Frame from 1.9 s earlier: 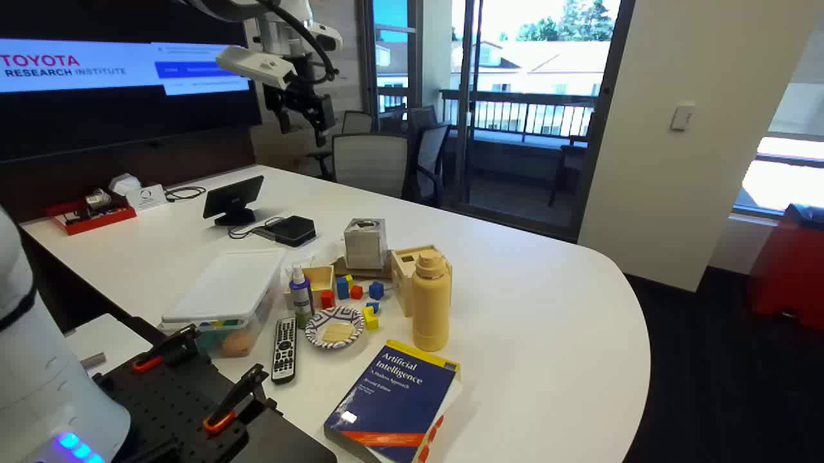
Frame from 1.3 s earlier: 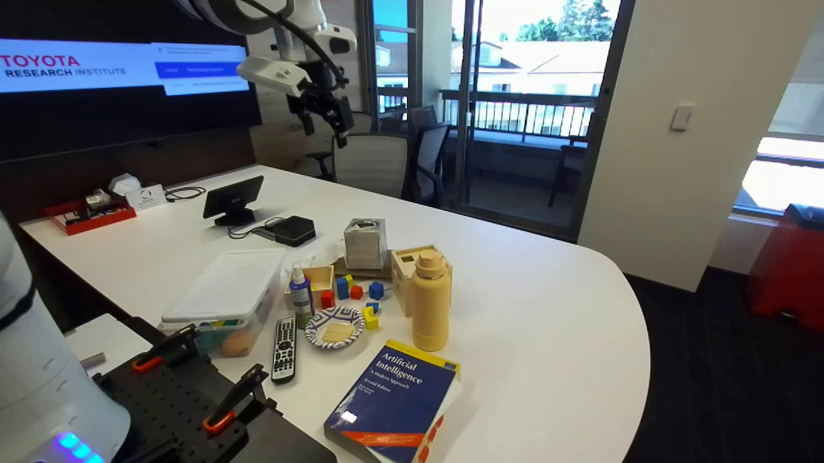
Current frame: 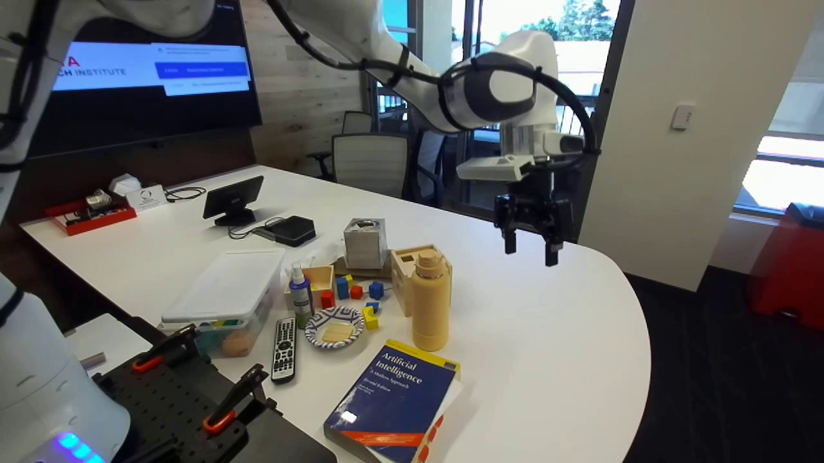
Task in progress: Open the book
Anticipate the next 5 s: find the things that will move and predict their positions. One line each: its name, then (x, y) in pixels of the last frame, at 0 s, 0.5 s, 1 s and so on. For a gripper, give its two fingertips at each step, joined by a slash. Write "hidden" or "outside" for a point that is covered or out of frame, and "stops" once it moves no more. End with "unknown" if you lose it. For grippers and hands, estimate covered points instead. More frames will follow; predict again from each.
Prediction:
gripper: (552, 262)/(513, 252) (533, 335)/(490, 315) (526, 354)/(482, 329) (523, 359)/(479, 333) (502, 410)/(459, 375) (487, 411)/(447, 375) (467, 411)/(430, 377) (445, 419)/(411, 387) (438, 417)/(406, 384) (434, 415)/(403, 381) (426, 404)/(397, 367)

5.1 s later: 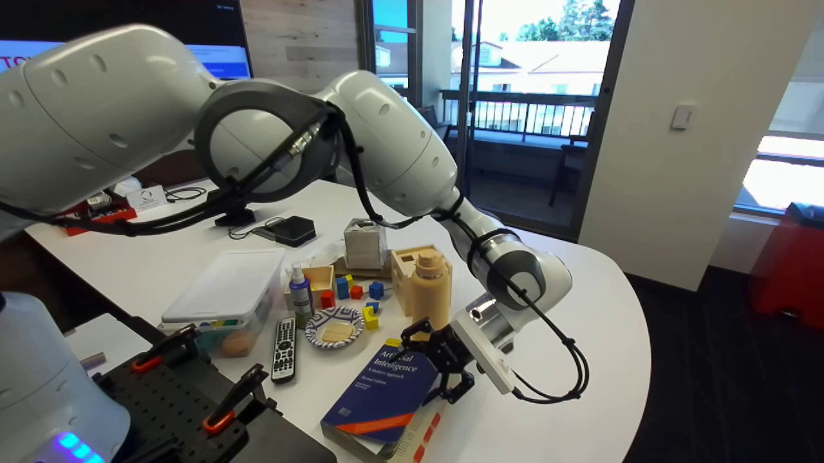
blue Artificial Intelligence textbook: (391, 404) (391, 404) (391, 404) (391, 404) (391, 404) (391, 404) (387, 401) (376, 393) (367, 392) (361, 397) (360, 397)
gripper: (422, 402)/(393, 364) (412, 396)/(385, 358) (411, 394)/(384, 359) (408, 395)/(381, 361) (397, 391)/(371, 357) (384, 381)/(358, 348) (362, 381)/(336, 348) (335, 387)/(309, 355) (314, 402)/(287, 372) (304, 413)/(275, 385) (330, 398)/(297, 371)

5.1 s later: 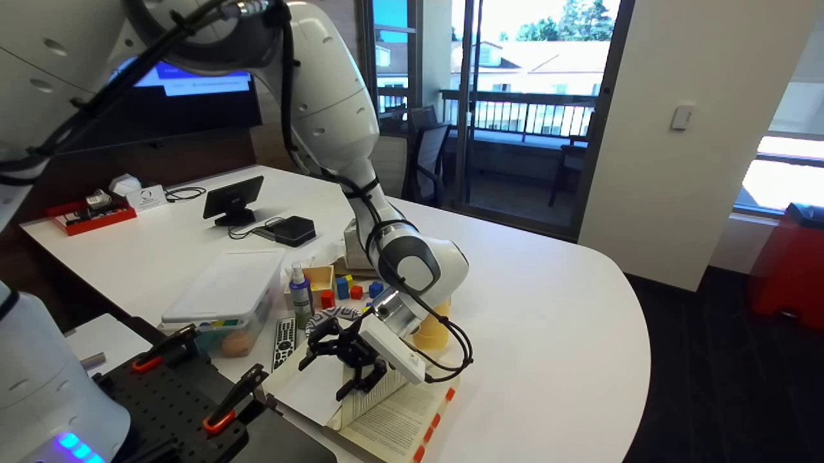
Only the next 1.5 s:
gripper: (336, 397)/(302, 370) (373, 386)/(332, 366) (379, 393)/(335, 376) (368, 389)/(325, 371)

